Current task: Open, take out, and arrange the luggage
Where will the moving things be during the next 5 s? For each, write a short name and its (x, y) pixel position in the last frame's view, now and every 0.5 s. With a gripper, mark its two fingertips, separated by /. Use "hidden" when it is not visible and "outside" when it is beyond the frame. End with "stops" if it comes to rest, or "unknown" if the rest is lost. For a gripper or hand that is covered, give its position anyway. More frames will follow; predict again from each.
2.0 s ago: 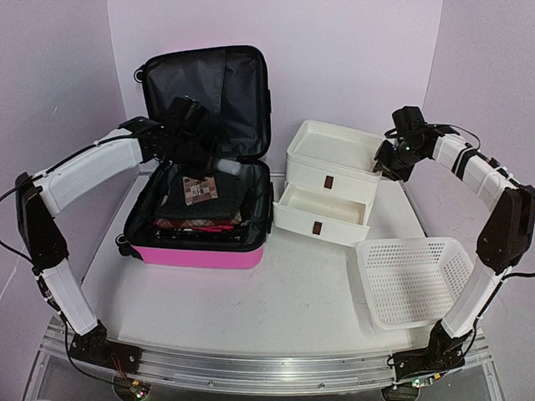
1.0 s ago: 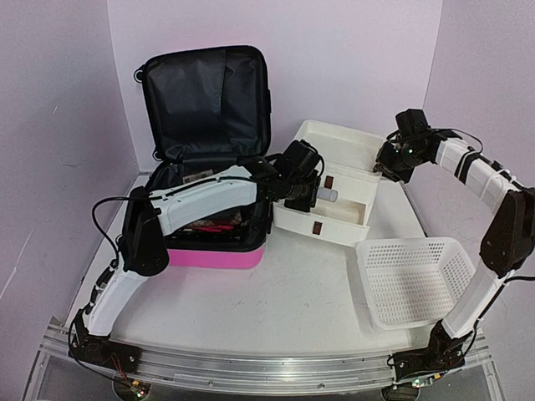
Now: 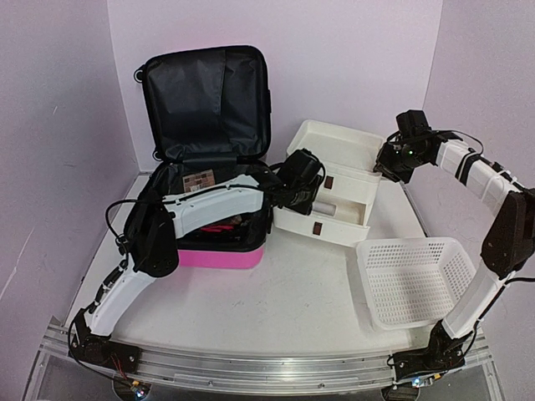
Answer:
white drawer cabinet: (333, 179) (332, 180) (329, 180) (329, 179) (330, 176) (331, 172) (331, 172) (333, 173) (338, 177) (344, 176) (345, 176)
white middle drawer: (323, 215) (323, 217) (323, 217) (322, 215) (322, 210) (323, 203) (324, 203) (324, 204) (330, 208) (341, 194) (342, 193)
robot's left gripper: (307, 203)/(314, 183) (276, 164)/(302, 151) (172, 172)/(197, 173) (166, 199)/(191, 206) (157, 200)/(181, 207) (162, 204)/(186, 211) (206, 230)/(229, 233) (279, 249)/(297, 258) (314, 229)/(324, 234) (321, 205)/(336, 211) (318, 213)/(338, 224)
robot's right gripper: (375, 170)/(381, 174) (367, 169)/(386, 177) (352, 200)/(374, 184) (320, 267)/(324, 244) (315, 251)/(320, 223) (311, 222)/(331, 198) (377, 142)/(404, 150) (376, 153)/(381, 155) (383, 160)/(388, 163) (386, 165)/(390, 169) (386, 165)/(391, 170)

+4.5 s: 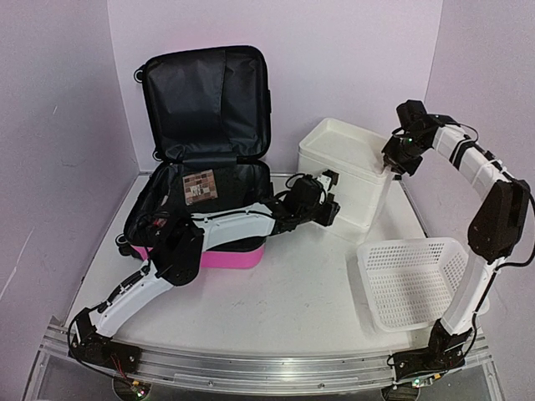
white drawer cabinet: (344, 176) (345, 176) (346, 176) (346, 176) (350, 176) (351, 178) (347, 184) (344, 188) (344, 188) (344, 188) (343, 183)
white middle drawer: (342, 193) (342, 193) (343, 192) (343, 192) (346, 191) (346, 193) (341, 201) (338, 206) (338, 206) (338, 206) (338, 199)
white bottom drawer: (337, 218) (337, 218) (337, 217) (337, 217) (337, 216) (336, 217) (333, 225) (331, 231) (331, 231) (332, 229) (335, 222)
robot's left gripper: (322, 204)/(337, 210) (314, 215)/(334, 227) (311, 206)/(329, 216) (308, 211)/(326, 220) (311, 213)/(329, 217) (289, 233)/(310, 240) (287, 234)/(307, 242) (291, 208)/(308, 215) (249, 210)/(262, 220) (217, 221)/(227, 230) (209, 220)/(219, 229)
robot's right gripper: (386, 165)/(390, 169) (386, 165)/(391, 170) (385, 165)/(389, 170) (384, 165)/(389, 170) (383, 165)/(387, 172) (389, 171)/(394, 177) (386, 166)/(398, 176) (387, 168)/(408, 170) (338, 256)/(356, 245) (319, 250)/(337, 236) (325, 233)/(339, 223)

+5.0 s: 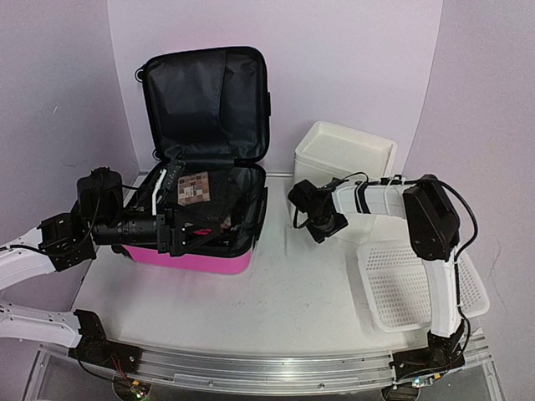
robot's left gripper: (209, 220)/(219, 229) (199, 219)/(207, 230) (194, 221)/(200, 233) (194, 223)/(200, 234) (196, 224)/(204, 237) (197, 227)/(205, 240) (203, 227)/(213, 239) (216, 221)/(227, 231) (221, 216)/(231, 225) (223, 215)/(232, 223) (225, 214)/(234, 222)
robot's right gripper: (325, 233)/(340, 223) (325, 225)/(341, 226) (319, 221)/(334, 222) (327, 216)/(330, 216) (326, 224)/(326, 224) (315, 227)/(327, 219) (325, 231)/(325, 215) (327, 227)/(322, 210) (330, 225)/(324, 212) (330, 223)/(324, 214) (325, 217)/(325, 217)

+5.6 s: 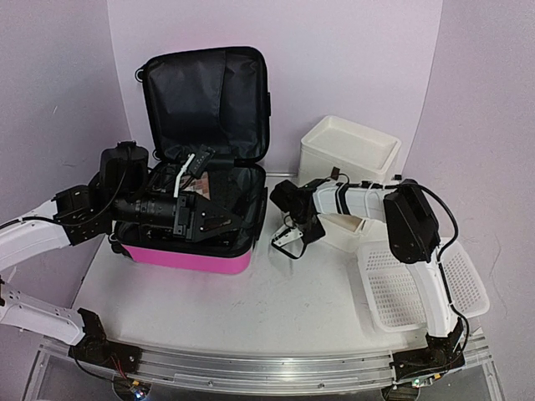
white bottom drawer: (330, 221) (323, 229) (319, 232) stops
brown checkered makeup palette: (193, 189) (193, 189) (193, 189) (193, 189) (193, 189) (194, 189) (198, 189) (203, 190) (203, 190) (207, 190) (212, 189)
robot's left gripper: (230, 216)/(240, 222) (230, 216)/(240, 223) (228, 213)/(238, 220) (190, 207)/(215, 213) (171, 186)/(191, 177) (178, 191)/(192, 177) (183, 192)/(193, 178) (187, 194)/(193, 180) (191, 201)/(198, 188) (199, 197)/(203, 188) (203, 201)/(207, 189)
robot's right gripper: (312, 231)/(312, 231) (306, 243)/(306, 242) (300, 270)/(299, 241) (316, 253)/(340, 225) (329, 261)/(359, 242) (337, 255)/(369, 237) stops

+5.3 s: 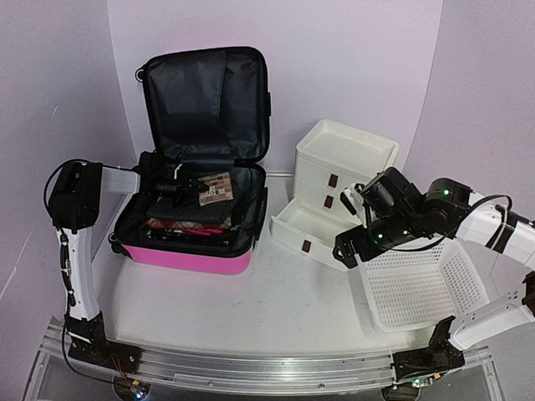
brown checkered makeup palette: (215, 189) (228, 188) (240, 187) (242, 190) (234, 195) (227, 195) (226, 201) (281, 220) (314, 218) stops
robot's left gripper: (207, 196)/(209, 189) (212, 189)/(213, 186) (223, 176)/(224, 172) (233, 197)/(234, 193) (226, 200)/(227, 196) (223, 201)/(223, 196) (217, 208)/(221, 186) (194, 202)/(206, 177) (168, 202)/(187, 186) (148, 211)/(170, 201) (146, 211)/(167, 201)
robot's right gripper: (335, 254)/(367, 239) (324, 250)/(354, 230) (286, 238)/(292, 198) (254, 224)/(254, 194) (241, 213)/(241, 198) (235, 202)/(235, 196) (233, 203)/(233, 199) (286, 207)/(288, 203) (319, 212)/(320, 208) (306, 215)/(307, 212) (305, 218)/(310, 208)

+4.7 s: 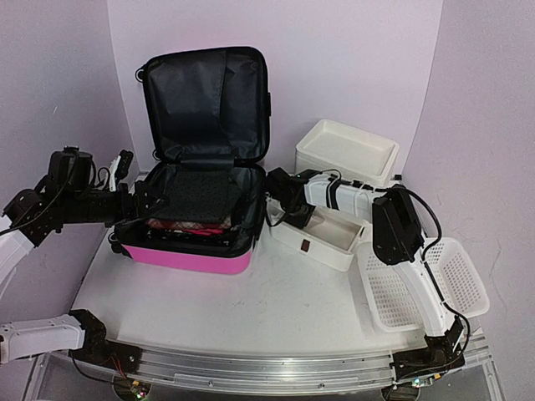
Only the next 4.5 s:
robot's left gripper: (147, 210)/(168, 201) (146, 210)/(167, 201) (147, 215)/(173, 209) (132, 198)/(161, 192) (144, 188)/(160, 186) (155, 196)/(166, 195) (154, 199)/(164, 200) (159, 199)/(164, 200) (153, 189)/(156, 189) (146, 178)/(154, 178)
robot's right gripper: (307, 214)/(308, 211) (303, 227)/(311, 211) (290, 225)/(309, 202) (297, 235)/(321, 218) (310, 245)/(336, 238) (320, 240)/(346, 236) (321, 244)/(348, 241) (324, 243)/(352, 240) (328, 239)/(356, 236) (332, 240)/(361, 236)

